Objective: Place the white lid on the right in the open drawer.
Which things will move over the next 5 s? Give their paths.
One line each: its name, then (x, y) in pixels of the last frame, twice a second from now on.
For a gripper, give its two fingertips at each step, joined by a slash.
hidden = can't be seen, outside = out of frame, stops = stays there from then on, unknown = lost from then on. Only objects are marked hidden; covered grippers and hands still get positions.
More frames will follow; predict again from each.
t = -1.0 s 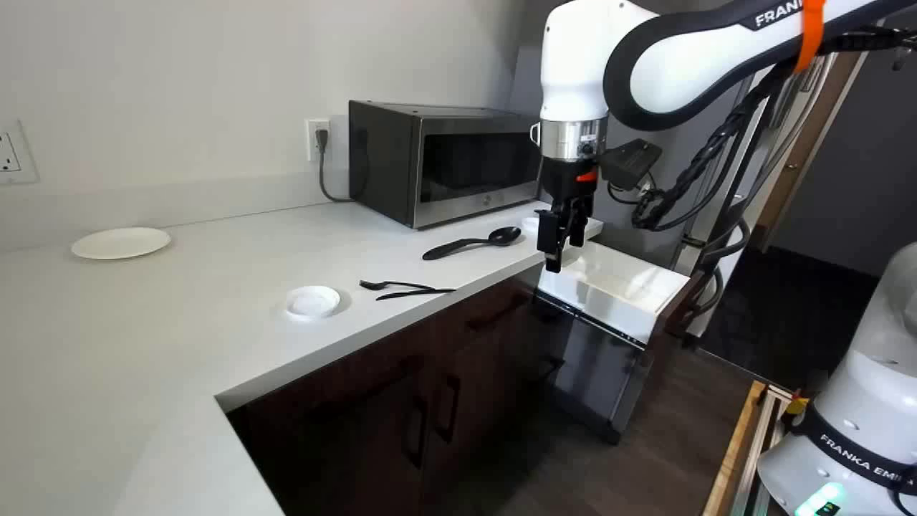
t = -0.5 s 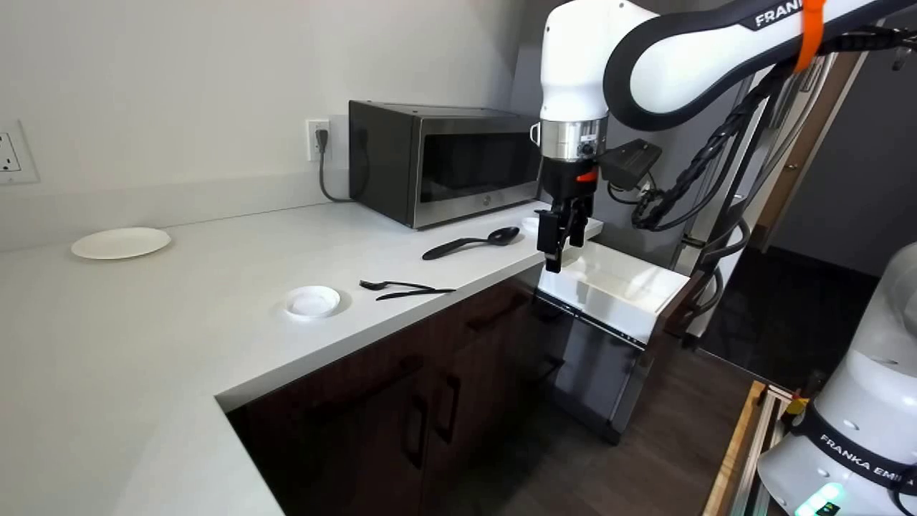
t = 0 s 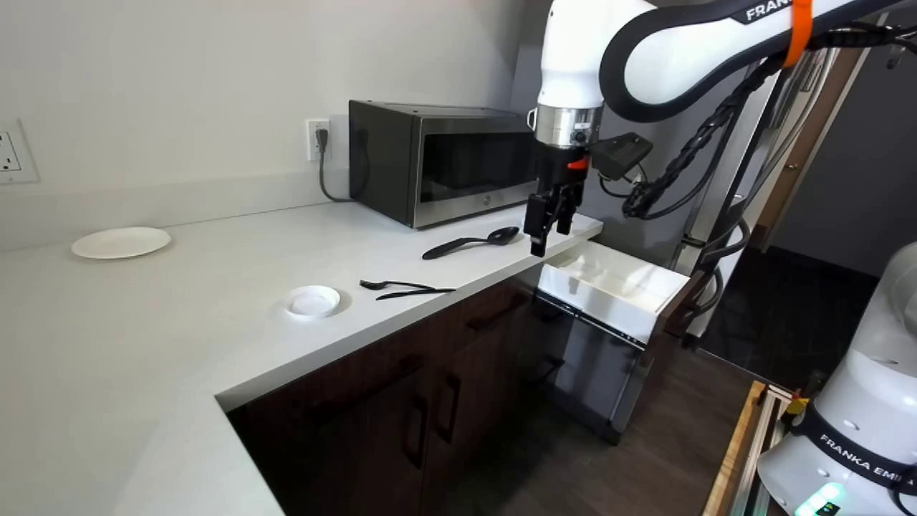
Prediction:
gripper: (563, 234)/(540, 256) (524, 186)/(500, 205) (520, 193)/(495, 206) (525, 194)/(499, 205) (542, 196)/(520, 206) (562, 200)/(542, 208) (552, 194)/(536, 206) (549, 212)/(534, 225) (549, 215)/(533, 227) (545, 220)/(527, 228) (539, 223)/(522, 228)

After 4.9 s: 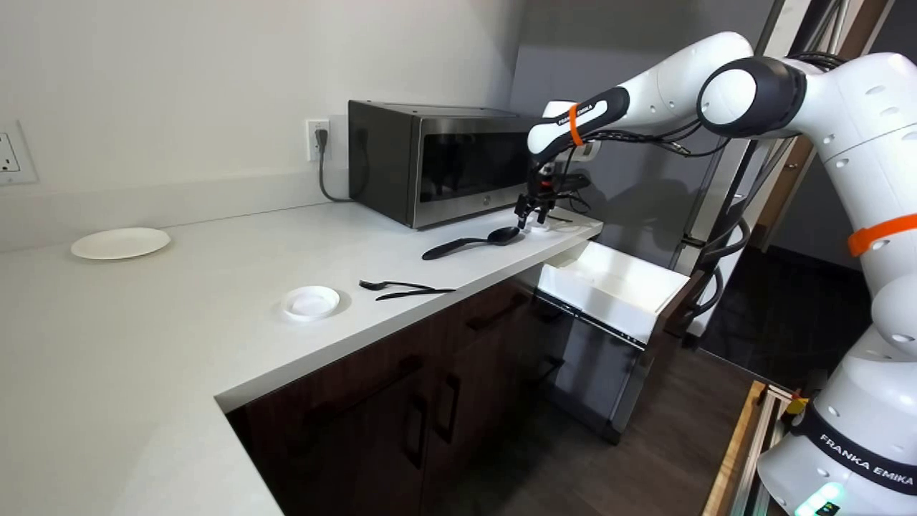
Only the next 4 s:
small white lid: (536, 225) (538, 224) (540, 222) (540, 224) (540, 225) (538, 223) (547, 220) (594, 223) (646, 241)
gripper: (540, 223)/(522, 228) (531, 227)/(520, 230) (530, 227)/(522, 229) (533, 216)/(518, 220) (532, 222)/(520, 225) (530, 228)/(524, 229) (531, 219)/(531, 220) (585, 218)/(584, 218) (641, 251)/(640, 251)

